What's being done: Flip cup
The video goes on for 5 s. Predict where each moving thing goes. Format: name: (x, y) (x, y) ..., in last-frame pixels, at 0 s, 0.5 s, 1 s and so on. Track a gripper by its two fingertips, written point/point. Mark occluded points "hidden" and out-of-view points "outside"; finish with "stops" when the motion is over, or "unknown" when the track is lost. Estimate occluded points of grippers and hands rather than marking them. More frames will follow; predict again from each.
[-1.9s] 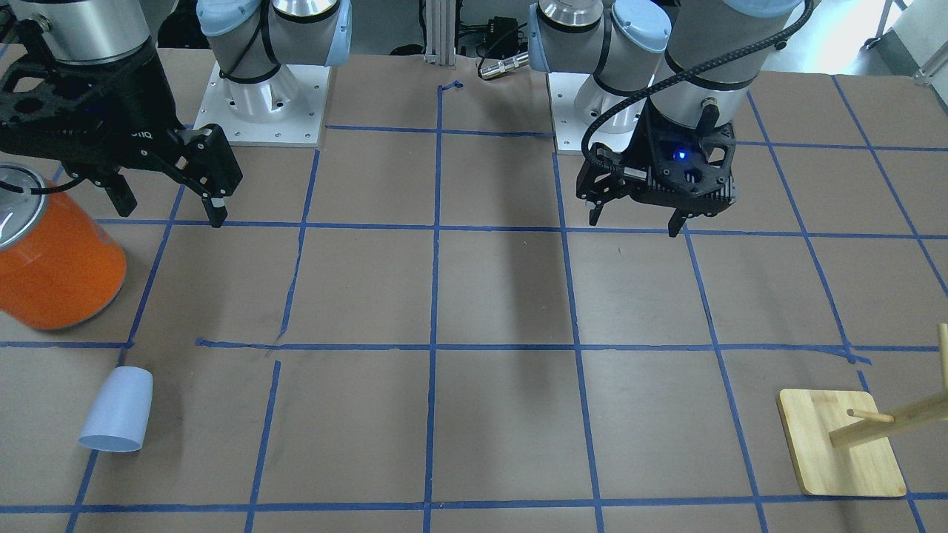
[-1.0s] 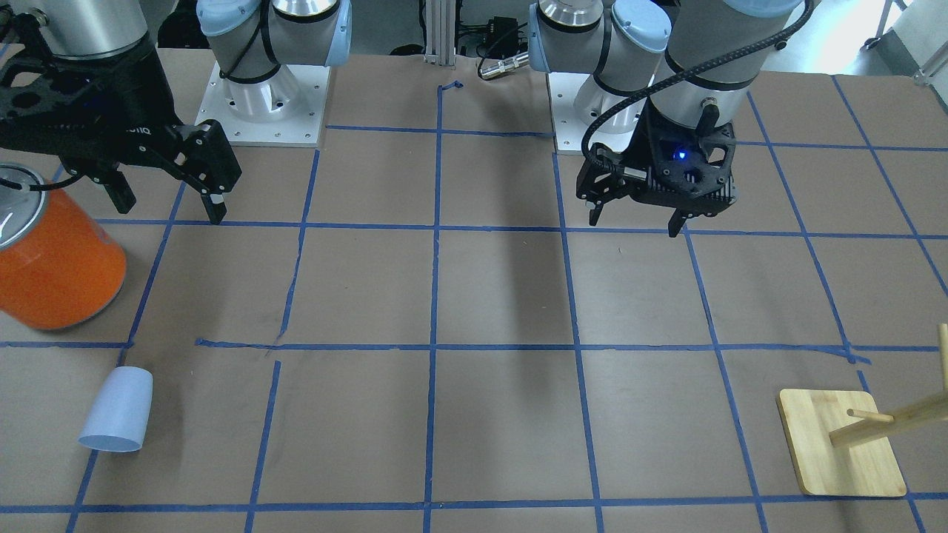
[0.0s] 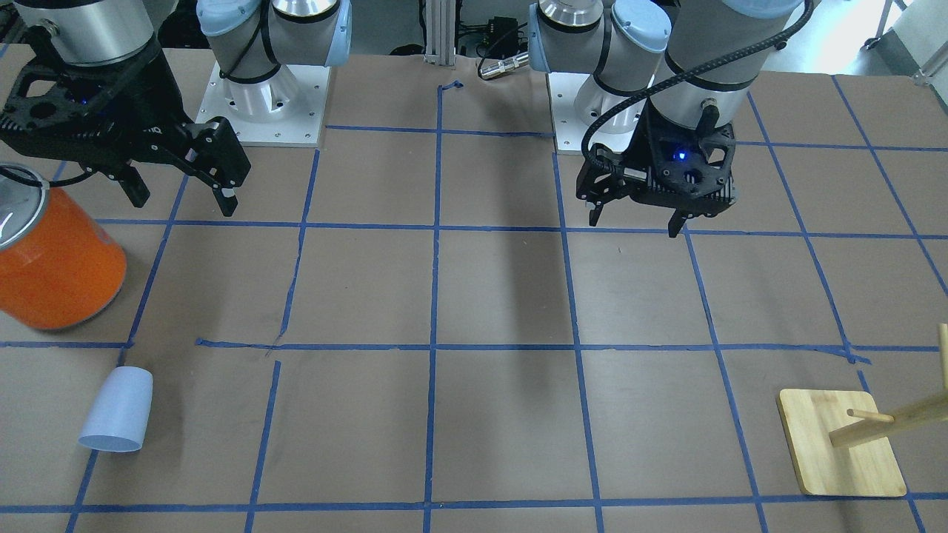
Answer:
light blue cup: (118, 410) (118, 410) (118, 410) (118, 410) (118, 410) (118, 412) (193, 409) (293, 404) (393, 398) (446, 384) (470, 372)
robot's left gripper: (666, 232)/(594, 222) (667, 232)/(595, 222) (666, 231)/(595, 221) (665, 232)/(593, 222) (664, 232)/(593, 222) (664, 232)/(593, 222) (668, 233)/(597, 223) (680, 235)/(609, 226) (692, 237)/(621, 230) stops
robot's right gripper: (228, 211)/(147, 202) (174, 246)/(96, 233) (125, 328)/(51, 319) (122, 398)/(56, 397) (146, 422)/(85, 424) (148, 425)/(96, 427) (198, 416)/(141, 439) (327, 394)/(289, 438) (419, 382)/(411, 428) (474, 352)/(480, 394) (480, 347)/(487, 388)

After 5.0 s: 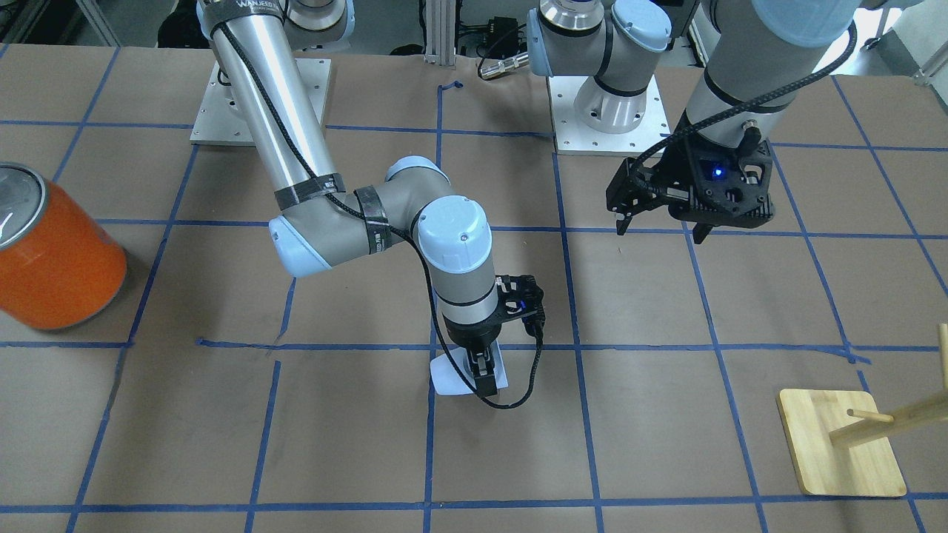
robot's left gripper: (691, 239)/(621, 231) (689, 240)/(620, 232) (668, 253)/(603, 240) (601, 291)/(552, 270) (546, 330)/(510, 310) (526, 358)/(497, 340) (516, 373)/(489, 356) (501, 371)/(478, 355) (486, 367)/(467, 355) (475, 366)/(465, 361) (471, 362)/(470, 362)
robot's right gripper: (480, 347)/(487, 388) (477, 344)/(485, 392) (443, 315)/(443, 368) (352, 240)/(320, 295) (301, 196)/(232, 234) (275, 184)/(193, 193) (273, 175)/(193, 173) stops

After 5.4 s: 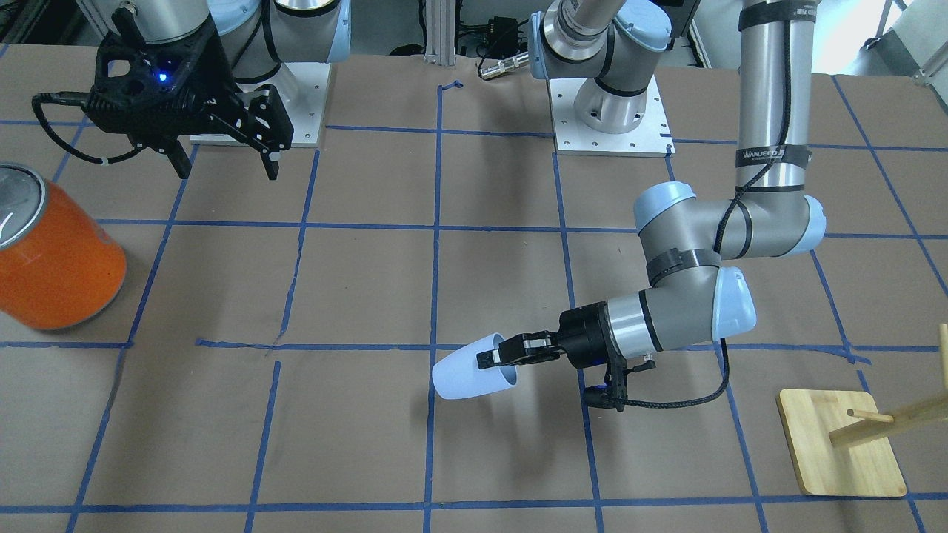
light blue cup: (474, 369) (545, 386) (617, 403) (659, 418) (670, 423) stops
robot's left gripper: (479, 362)/(477, 362) (528, 369)/(526, 369) (599, 379)/(597, 379) (642, 397)/(639, 396) (648, 403)/(645, 402) (655, 400)/(652, 398) (672, 401)/(639, 386) (693, 354)/(629, 334) (683, 248)/(612, 248) (701, 190)/(625, 194) (694, 181)/(619, 181)

